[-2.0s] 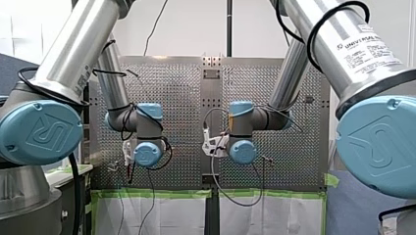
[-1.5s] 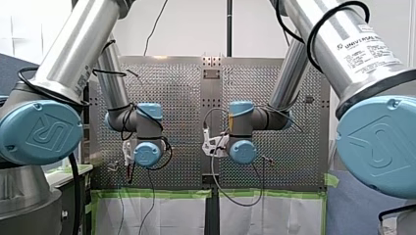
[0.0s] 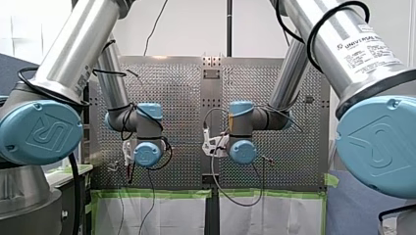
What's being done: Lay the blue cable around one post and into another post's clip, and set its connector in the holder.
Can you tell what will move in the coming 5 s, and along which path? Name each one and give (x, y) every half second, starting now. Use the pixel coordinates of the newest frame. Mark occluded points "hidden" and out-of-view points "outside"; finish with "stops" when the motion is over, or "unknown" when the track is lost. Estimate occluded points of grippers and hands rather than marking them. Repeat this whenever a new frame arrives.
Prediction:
robot's right gripper: (225, 139) (225, 139) (225, 139) (225, 139) (225, 139) (225, 139) (225, 139) (223, 145) (222, 153) stops

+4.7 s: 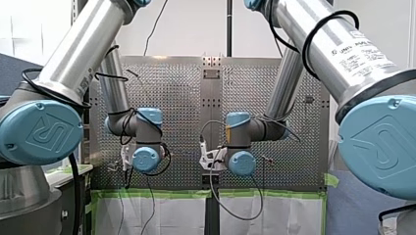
blue cable: (155, 180) (156, 177) (156, 169) (155, 159) (151, 148) (147, 137) (142, 127) (135, 119) (126, 114) (118, 112) (114, 111)
robot's left gripper: (162, 149) (166, 145) (165, 135) (166, 118) (162, 103) (153, 93) (144, 82) (135, 66) (127, 49) (117, 46) (114, 39)
robot's right gripper: (222, 153) (218, 151) (218, 136) (218, 117) (216, 89) (212, 64) (206, 58) (197, 61) (192, 53) (189, 46) (186, 50)

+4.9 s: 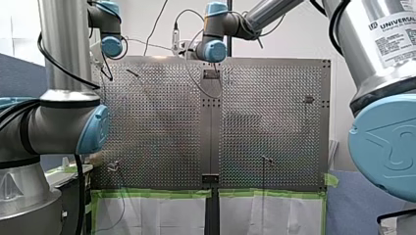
blue cable: (114, 111) (114, 113) (113, 117) (113, 121) (113, 124) (114, 125) (116, 124) (118, 123) (122, 121) (128, 119) (133, 119)
robot's left gripper: (114, 41) (116, 46) (118, 58) (116, 64) (117, 70) (119, 78) (121, 81) (123, 81) (123, 84) stops
robot's right gripper: (186, 49) (186, 51) (184, 57) (186, 63) (189, 67) (194, 70) (201, 74) (207, 82) (216, 92) (228, 100) (240, 109)

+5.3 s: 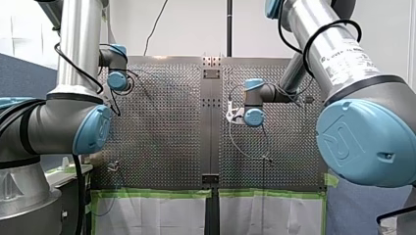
blue cable: (136, 118) (146, 121) (154, 125) (162, 128) (169, 129) (173, 131) (176, 132) stops
robot's right gripper: (247, 115) (257, 140) (270, 158) (283, 164) (296, 170) (305, 174) (300, 178) (298, 173) (308, 170) (302, 170) (301, 170)

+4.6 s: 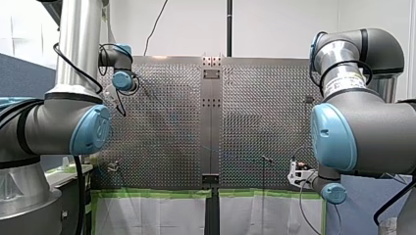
robot's left gripper: (132, 85) (123, 82) (111, 83) (106, 71) (110, 45) (125, 43) (133, 40) (137, 57) (139, 59) (133, 62) (129, 61)

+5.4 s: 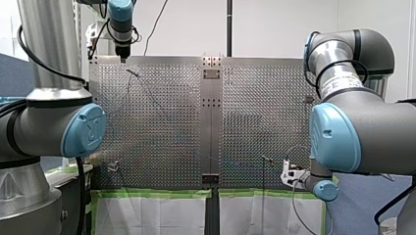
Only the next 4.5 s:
robot's left gripper: (124, 56) (120, 53) (121, 53) (123, 53) (132, 52) (147, 66) (161, 91) (171, 116) (193, 117) (210, 115)

